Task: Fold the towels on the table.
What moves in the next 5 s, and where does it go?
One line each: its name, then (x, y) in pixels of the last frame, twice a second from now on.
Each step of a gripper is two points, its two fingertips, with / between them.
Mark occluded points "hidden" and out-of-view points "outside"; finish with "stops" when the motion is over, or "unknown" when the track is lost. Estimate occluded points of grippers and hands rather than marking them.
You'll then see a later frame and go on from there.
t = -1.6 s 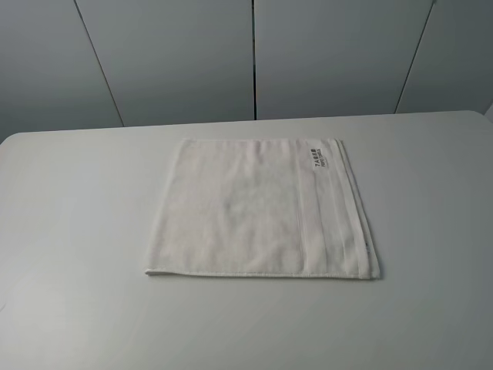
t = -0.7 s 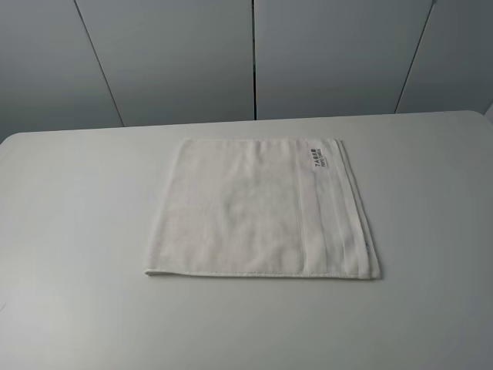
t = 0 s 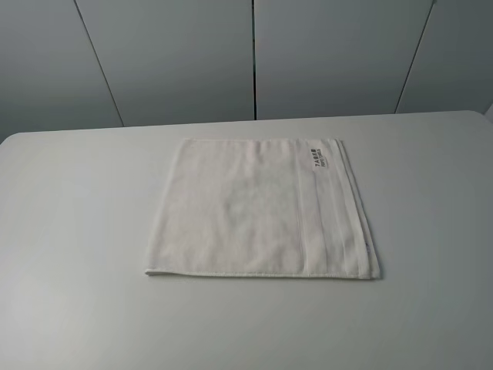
left gripper: outside outside outside outside outside (72, 214)/(51, 174) (126, 261)/(123, 214) (144, 288)/(150, 240) (151, 283)/(159, 235) (153, 290)/(164, 242) (154, 289)/(165, 242)
right gripper: outside outside outside outside outside (395, 175)/(389, 163) (360, 224)/(352, 215) (355, 232)/(348, 223) (358, 234)/(350, 224) (362, 237)/(355, 228) (367, 276)/(355, 235)

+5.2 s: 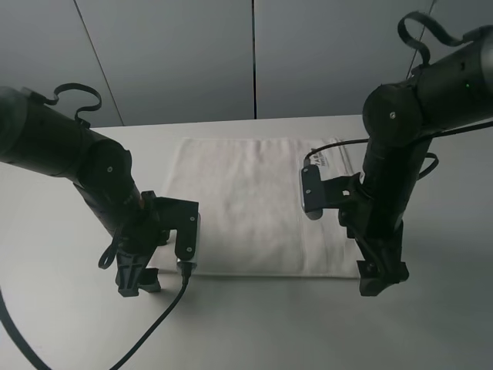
white towel: (260, 210) (260, 210) (260, 210) (258, 210) (258, 210) (257, 213) (257, 217) (259, 212) (261, 207) (257, 199) (252, 196)
left gripper: (154, 289)/(165, 242) (154, 289)/(165, 242) (154, 289)/(165, 242) (154, 288)/(165, 243) (159, 263)/(162, 250) (152, 263)/(154, 256) (144, 266)/(147, 259) (148, 242)/(150, 235) (153, 218)/(154, 211) (154, 193)/(155, 187) (151, 180)/(152, 173)
right gripper: (368, 293)/(354, 236) (373, 302)/(357, 245) (373, 302)/(358, 249) (357, 271)/(352, 256) (354, 264)/(351, 257) (357, 270)/(355, 263) (361, 275)/(358, 267) (353, 247)/(351, 239) (346, 219)/(345, 211) (340, 200)/(338, 193) (336, 194)/(334, 187)

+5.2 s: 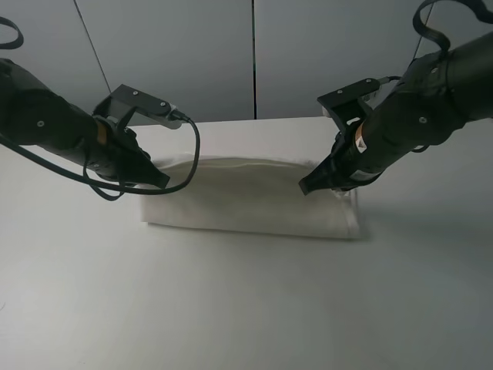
left gripper: (151, 177)/(153, 171) (152, 169)/(150, 158) (153, 161)/(148, 145) (155, 158)/(144, 139) (161, 174)/(132, 163) (166, 188)/(129, 180) (169, 196)/(133, 189) stops
right gripper: (336, 190)/(334, 183) (334, 183)/(330, 168) (331, 176)/(325, 153) (330, 172)/(331, 145) (333, 181)/(374, 167) (333, 187)/(393, 179) (329, 192)/(386, 183) (318, 197)/(371, 193) (311, 201)/(362, 200) (322, 200)/(330, 194) (325, 184)/(331, 179)

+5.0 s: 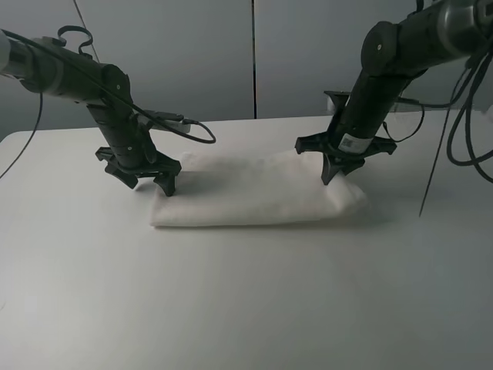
white towel: (254, 190) (236, 182) (216, 186) (206, 189) (205, 189) (203, 188) (206, 190) stops
left gripper: (169, 196)/(133, 189) (169, 197)/(132, 189) (169, 197)/(132, 189) (167, 197)/(131, 190) (166, 190)/(129, 182) (155, 147)/(116, 138) (155, 128)/(116, 120) (142, 96)/(101, 86) (85, 53)/(32, 38) outside outside
right gripper: (325, 184)/(331, 179) (277, 151)/(285, 146) (229, 150)/(238, 146) (200, 152)/(209, 149) (195, 153)/(204, 150) (192, 147)/(214, 149) (166, 127)/(215, 152) (217, 113)/(271, 105) (299, 55)/(369, 25) (425, 146)/(421, 125) outside

